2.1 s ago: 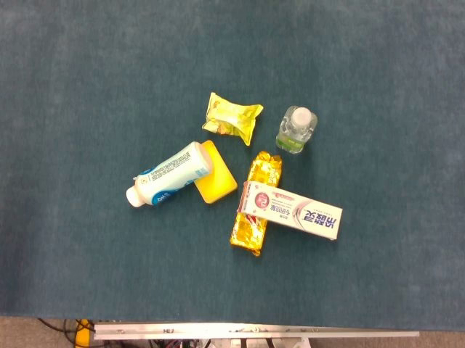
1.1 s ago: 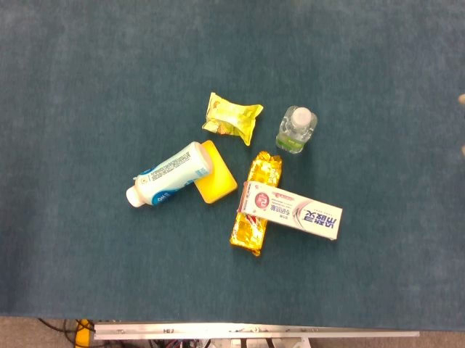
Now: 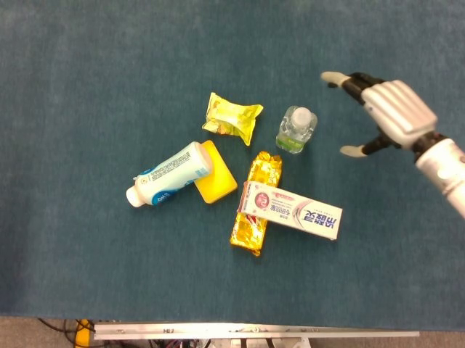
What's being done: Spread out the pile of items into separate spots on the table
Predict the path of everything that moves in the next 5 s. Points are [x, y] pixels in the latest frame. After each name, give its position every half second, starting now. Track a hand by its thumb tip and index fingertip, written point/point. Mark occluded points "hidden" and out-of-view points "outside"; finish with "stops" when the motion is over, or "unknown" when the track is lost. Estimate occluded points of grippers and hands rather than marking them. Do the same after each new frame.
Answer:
clear water bottle: [296, 130] [296, 130] [297, 130] [300, 131] [309, 124] [345, 102] [361, 89] [359, 84] [358, 80] hidden [358, 80]
right robot hand: [343, 150]/[323, 76] [315, 149]/[292, 81] [303, 152]/[283, 92] [294, 147]/[287, 115] [302, 138]/[300, 109] [336, 118]/[335, 89] [352, 108]/[347, 78] [350, 104]/[339, 72] [332, 96]/[316, 48] [313, 124]/[289, 72] [305, 173]/[272, 125]

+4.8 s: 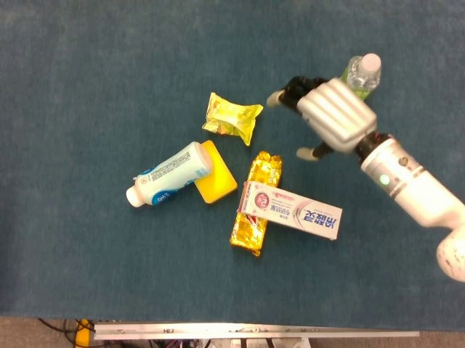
toothpaste box: [291, 210] [291, 210] [291, 210] [291, 210] [291, 210] [290, 209] [293, 206] [296, 217] [319, 225] [347, 227] [345, 221]
right robot hand: [299, 152]/[270, 102] [311, 199]/[274, 153] [315, 223]/[275, 173] [299, 233]/[255, 178] [293, 231]/[250, 176] [280, 227]/[243, 178] [275, 219]/[244, 174] [279, 230]/[244, 185] [305, 240]/[267, 198] [334, 244]/[295, 204] [334, 238]/[291, 196]

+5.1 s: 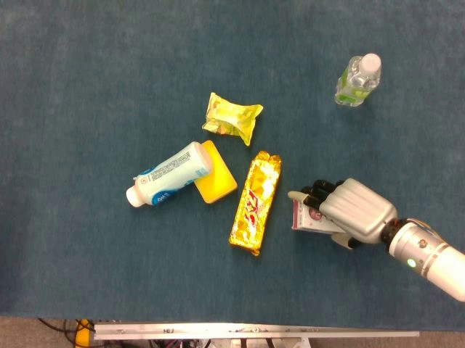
white and blue bottle: [171, 174] [171, 174] [171, 174] [171, 174] [171, 174] [171, 174] [171, 174] [171, 174] [166, 168] [167, 152] [173, 135]
left robot hand: outside outside [9, 187]/[18, 136] [61, 183]/[73, 134] [96, 190]/[109, 139] [134, 200]/[147, 145] [157, 200]/[168, 144] [171, 200]/[179, 145] [168, 190]/[173, 143] [168, 173]/[175, 129] [173, 156]/[184, 113]
right robot hand: [333, 236]/[291, 194] [352, 246]/[299, 197] [341, 204]/[302, 140] [345, 179]/[315, 106] [352, 173]/[324, 99] [364, 170]/[341, 93] [374, 168]/[353, 90] [380, 167]/[361, 89] [383, 167]/[365, 87] [383, 167]/[366, 88] [388, 168]/[371, 89]

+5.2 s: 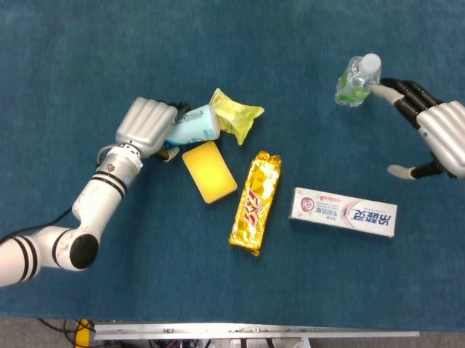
yellow sponge: [210, 172] [210, 172] [210, 172] [210, 172] [210, 172] [210, 172] [210, 172] [209, 173] [200, 175] [195, 174] [215, 189]
left robot hand: [177, 149]/[188, 107] [169, 149]/[179, 102] [163, 159]/[183, 107] [163, 188]/[196, 143] [176, 196]/[212, 156] [186, 198]/[222, 162] [193, 196]/[226, 165] [195, 197]/[225, 166] [191, 198]/[217, 170] [185, 197]/[211, 167] [203, 212]/[232, 179]
right robot hand: [390, 169]/[373, 89] [389, 169]/[373, 89] [389, 170]/[373, 89] [387, 173]/[370, 93] [390, 174]/[373, 95] [395, 173]/[379, 94] [400, 172]/[387, 92] [402, 171]/[389, 91] [397, 172]/[384, 92] [392, 172]/[378, 91] [389, 165]/[376, 85]

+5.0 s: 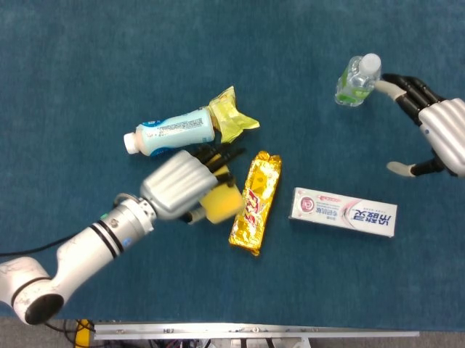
yellow sponge: [215, 189] [240, 204] [243, 203] [243, 203] [243, 203] [243, 203] [243, 203] [243, 203] hidden [284, 181] [336, 184]
left robot hand: [203, 212]/[232, 179] [230, 226]/[258, 195] [225, 224]/[266, 177] [186, 202]/[222, 151] [120, 168]/[143, 106] [68, 162]/[80, 95] [55, 168]/[62, 100] [50, 170]/[54, 101] [48, 169]/[51, 100] [46, 168]/[48, 99] [54, 169]/[58, 100]
right robot hand: [389, 165]/[376, 85] [395, 163]/[382, 82] [395, 162]/[383, 81] [389, 169]/[373, 88] [356, 191]/[318, 122] [302, 209]/[243, 162] [278, 222]/[213, 189] [267, 226]/[204, 201] [260, 221]/[212, 198] [285, 204]/[243, 173] [331, 205]/[295, 172]

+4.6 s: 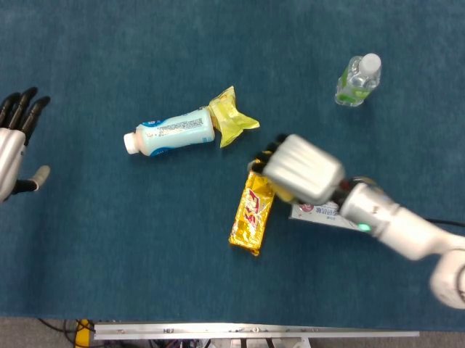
yellow sponge: [284, 181] [349, 185] hidden [363, 186] stops
gold foil biscuit pack: [256, 203] [256, 203] [256, 203] [256, 203] [256, 203] [255, 203] [250, 205] [218, 220] [206, 226] [202, 228] [202, 228]
left robot hand: [46, 168]/[48, 99] [57, 169]/[61, 101] [59, 171]/[65, 103] [53, 172]/[57, 103] [46, 173]/[48, 103] [44, 173]/[44, 104] [42, 174]/[42, 104] [37, 174]/[36, 104] [38, 173]/[36, 103] [42, 172]/[41, 103] [52, 173]/[54, 104]
right robot hand: [292, 200]/[251, 167] [341, 207]/[306, 173] [334, 211]/[297, 177] [295, 224]/[246, 192] [274, 231]/[219, 203] [266, 228]/[218, 207] [254, 229]/[213, 207] [223, 244]/[182, 222] [228, 229]/[179, 199] [245, 204]/[191, 165] [267, 182]/[219, 136]

